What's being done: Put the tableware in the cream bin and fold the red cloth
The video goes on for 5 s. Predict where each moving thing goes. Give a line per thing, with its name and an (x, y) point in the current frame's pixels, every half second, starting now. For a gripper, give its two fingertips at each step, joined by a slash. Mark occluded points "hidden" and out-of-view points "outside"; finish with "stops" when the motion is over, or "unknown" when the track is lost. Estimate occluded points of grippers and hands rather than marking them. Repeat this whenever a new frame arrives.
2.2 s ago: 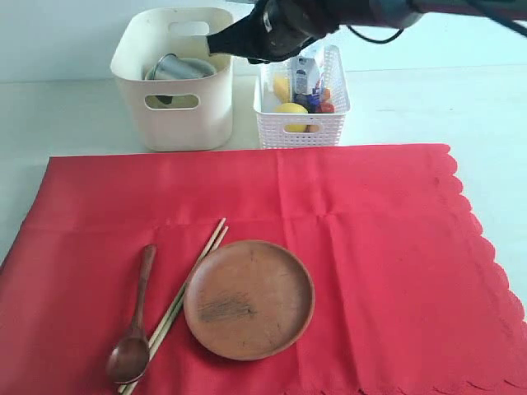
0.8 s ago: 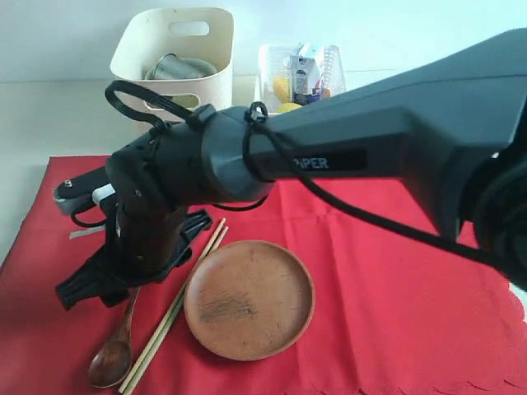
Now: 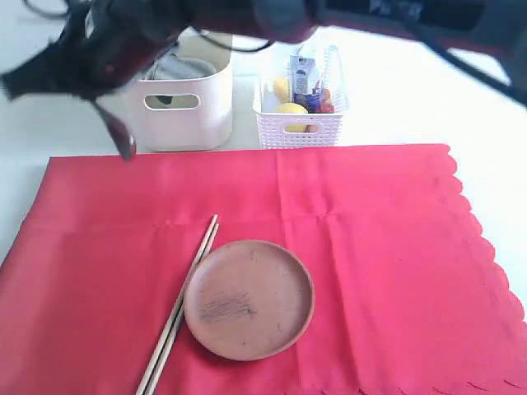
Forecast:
dark wooden spoon: (107, 118) (155, 70) (189, 64) hidden hidden hidden hidden hidden hidden hidden hidden
pair of wooden chopsticks: (179, 308) (179, 308) (179, 308) (179, 308) (179, 308) (179, 308) (179, 308) (180, 307) (186, 301) (192, 295) (148, 281)
round brown wooden plate: (249, 300) (249, 300) (249, 300) (249, 300) (249, 300) (249, 300) (249, 300) (252, 302) (275, 315) (298, 328) (304, 331)
robot's right gripper: (72, 104)/(78, 102) outside (137, 3)/outside outside (212, 112)/(212, 111) (166, 317)/(166, 316) (148, 336)/(142, 315) (166, 358)/(149, 310) (174, 353)/(159, 313) (163, 335)/(156, 322) (139, 293)/(136, 288)

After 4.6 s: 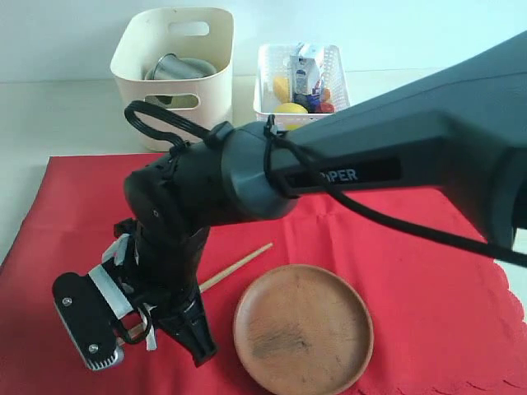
pair of wooden chopsticks: (194, 294) (137, 277) (78, 136) hidden hidden hidden (166, 76) stops
robot's right gripper: (156, 325)/(152, 318) (132, 286)/(129, 281) (83, 139)/(81, 133) outside outside outside outside (192, 107)/(192, 107) (323, 215)/(324, 215) (334, 274)/(355, 263) (321, 305)/(350, 287)

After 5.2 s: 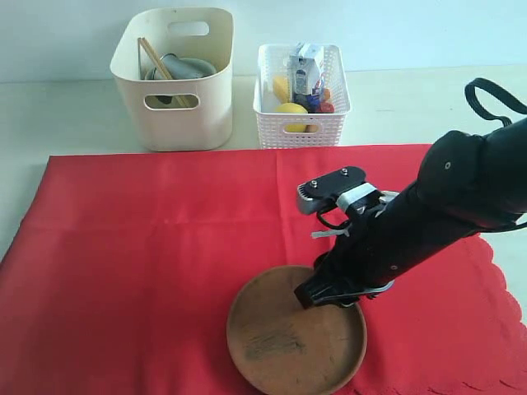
pair of wooden chopsticks: (166, 76) (166, 76) (166, 76) (166, 76) (166, 76) (166, 76) (166, 76) (166, 76) (166, 76) (185, 70) (214, 63)
round brown wooden plate: (296, 331) (295, 331) (283, 325) (272, 318) (262, 310) (257, 291) (228, 213) (206, 139) (191, 69) (180, 52) (179, 89)
robot's right gripper: (315, 306)/(337, 292) (314, 305)/(336, 292) (314, 304)/(336, 292) (312, 288)/(324, 281) (293, 260)/(298, 258) (286, 239)/(290, 237) (258, 166)/(262, 164) (238, 45)/(243, 44) outside (215, 2)/(236, 9) (200, 2)/(221, 4)

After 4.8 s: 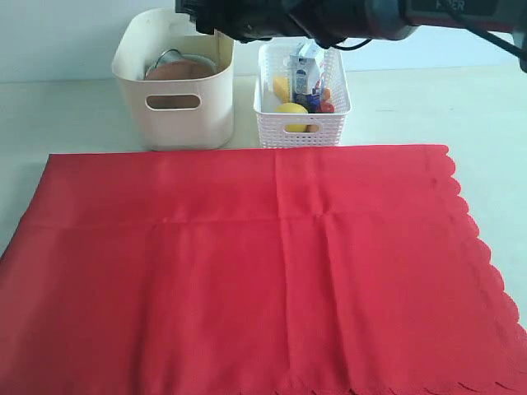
robot's right gripper: (192, 14)/(233, 21) (223, 10)/(224, 10) (279, 29)/(279, 29) (305, 25)/(305, 25) (305, 26)/(306, 26) (305, 26)/(306, 26) (305, 26)/(305, 26) (319, 25)/(320, 25) (376, 1)/(376, 1) (459, 7)/(460, 7) (510, 48)/(510, 48)

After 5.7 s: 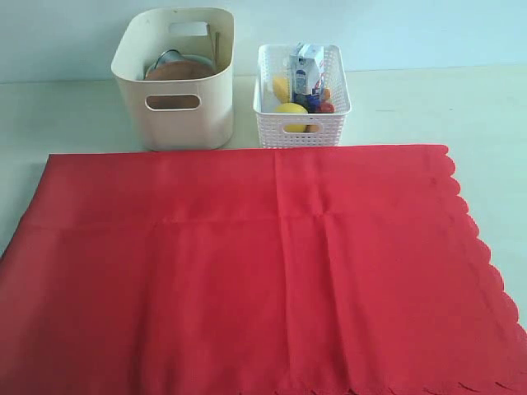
robot's left gripper: outside outside outside outside outside outside outside outside outside/(38, 223) outside/(56, 250) (45, 254)/(49, 254)

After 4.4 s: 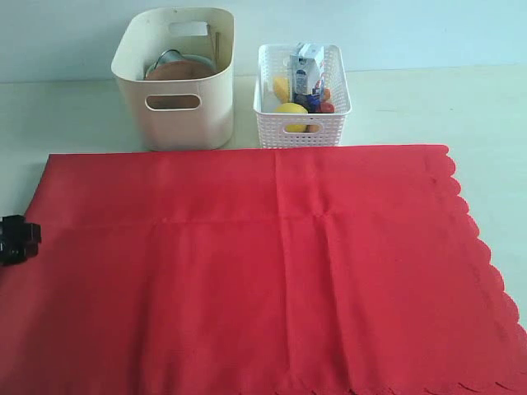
red scalloped cloth: (259, 276) (259, 276) (245, 276) (224, 276) (236, 269) (268, 271) (299, 273) (331, 276) stops
robot's left gripper: outside/(53, 247) (45, 255)/(49, 254) (15, 240)/(19, 239) outside (126, 157)/(130, 157) (330, 161)/(334, 163) (413, 190)/(419, 193) (384, 154)/(472, 187) (301, 127)/(304, 128) (241, 166)/(243, 167) (232, 180)/(234, 181)
robot's right gripper: outside outside (516, 172)/(516, 172) (415, 239)/(416, 239) (401, 255)/(401, 255) (430, 191)/(431, 191) outside outside (485, 135)/(485, 135) (351, 218)/(351, 218) (428, 261)/(428, 261)

